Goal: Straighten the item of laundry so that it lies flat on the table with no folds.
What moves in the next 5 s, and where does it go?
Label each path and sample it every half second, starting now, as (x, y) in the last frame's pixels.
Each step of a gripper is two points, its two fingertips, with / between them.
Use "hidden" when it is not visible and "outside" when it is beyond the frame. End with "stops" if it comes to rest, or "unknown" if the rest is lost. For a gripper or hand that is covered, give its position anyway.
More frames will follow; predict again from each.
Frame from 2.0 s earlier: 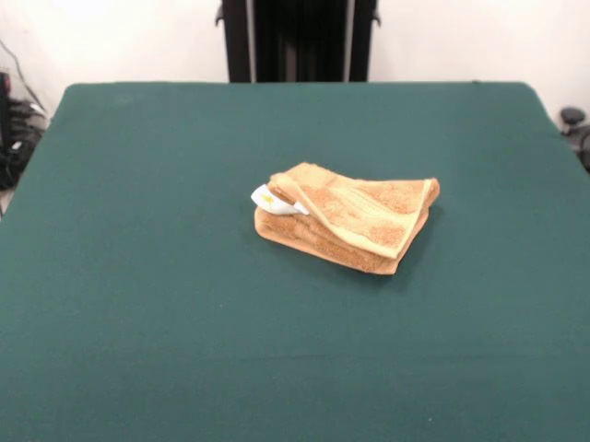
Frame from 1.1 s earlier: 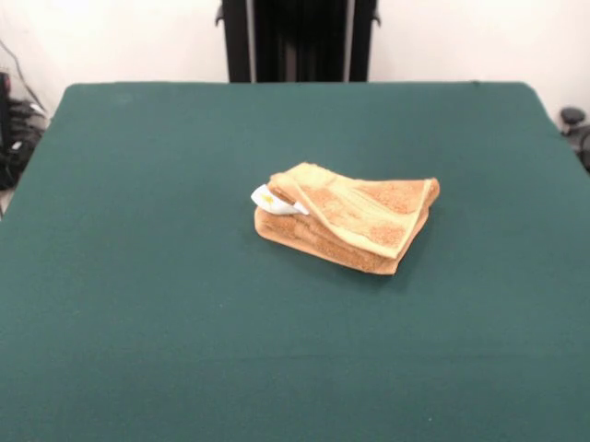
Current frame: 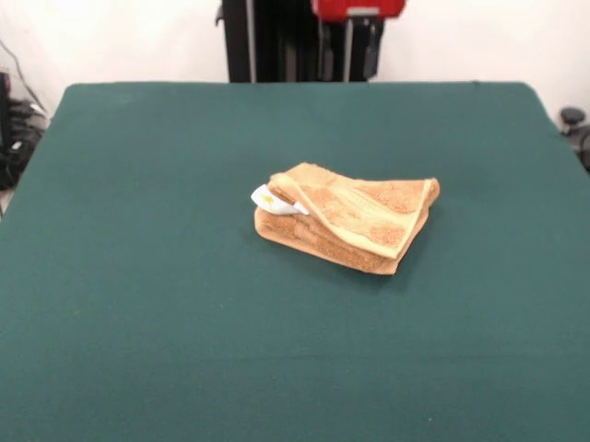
gripper: (368, 89)/(336, 91) (377, 126)/(348, 130) (381, 137)/(353, 142) (390, 143)/(363, 148) (430, 142)/(403, 147) (480, 133)/(452, 137) (440, 140)/(410, 142) (335, 151)/(304, 152) (295, 177)/(265, 178) (298, 183)/(268, 185) (298, 183)/(274, 184)

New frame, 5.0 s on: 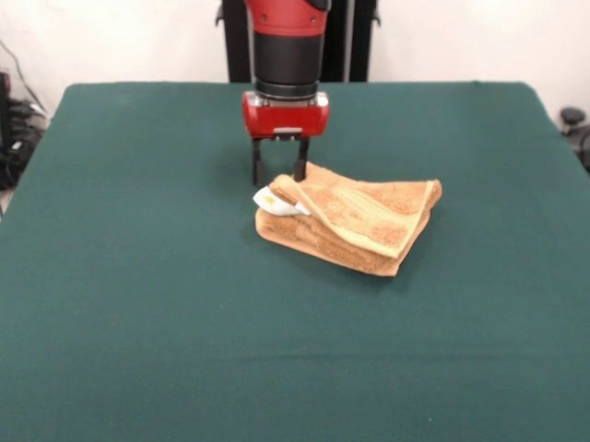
orange towel: (348, 219) (349, 220) (349, 220) (350, 221) (350, 222) (350, 222) (351, 223) (368, 241) (377, 251) (382, 258) (383, 260)
gripper: (298, 183)/(271, 184) (296, 184)/(296, 184) (296, 184)/(296, 184) (300, 185)/(270, 184) (300, 185)/(270, 184) (300, 185)/(270, 185) (300, 186)/(270, 186) (320, 200)/(289, 201) (323, 210)/(292, 210) (324, 218)/(292, 219) (327, 220)/(294, 220)

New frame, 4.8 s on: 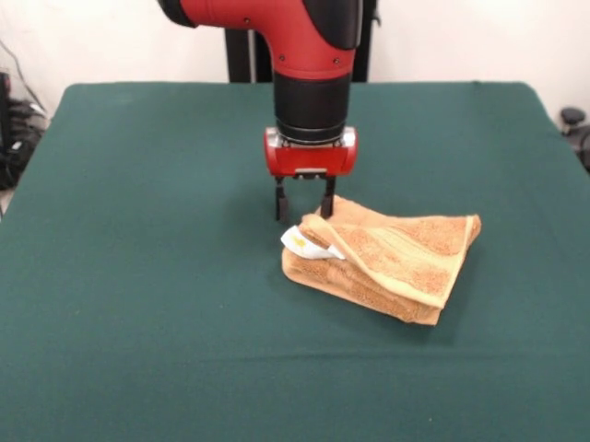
orange towel: (383, 259) (384, 262) (384, 262) (385, 264) (388, 266) (391, 267) (410, 265) (444, 256) (471, 245) (468, 231) (425, 198)
gripper: (324, 219)/(292, 219) (331, 221)/(299, 221) (339, 222)/(305, 222) (333, 236)/(297, 235) (332, 259)/(295, 259) (323, 269)/(322, 269) (329, 266)/(328, 266) (389, 220)/(388, 220) (428, 198)/(427, 198) (437, 194)/(436, 194) (398, 153)/(397, 153)

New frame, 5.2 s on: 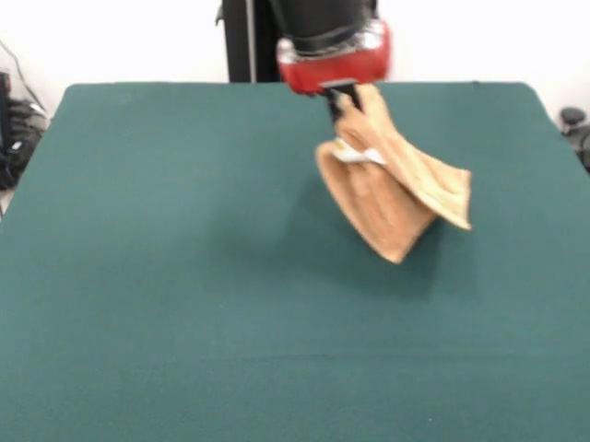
orange towel: (389, 179) (261, 168) (206, 167) (191, 174) (198, 174) (199, 174) (206, 176) (229, 179) (239, 181) (248, 211) (247, 236)
gripper: (356, 135)/(355, 135) (229, 125)/(228, 125) (181, 115)/(181, 115) (193, 116)/(155, 115) (206, 120)/(166, 120) (209, 121)/(170, 121) (221, 125)/(213, 125) (267, 130)/(267, 130) (299, 130)/(299, 130) (312, 127)/(304, 127) (337, 119)/(300, 121)

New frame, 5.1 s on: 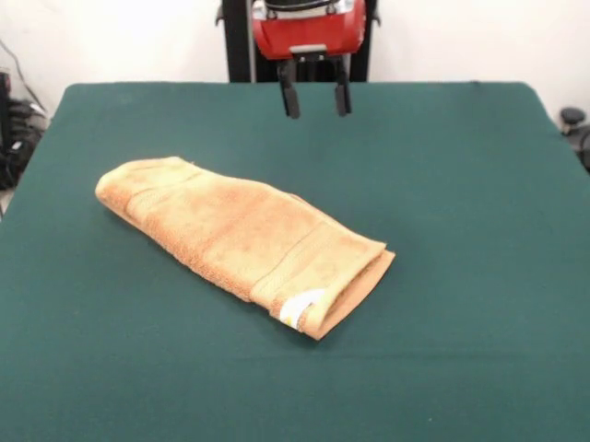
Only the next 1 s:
gripper: (338, 112)/(302, 113) (316, 112)/(280, 113) (284, 148)/(244, 145)

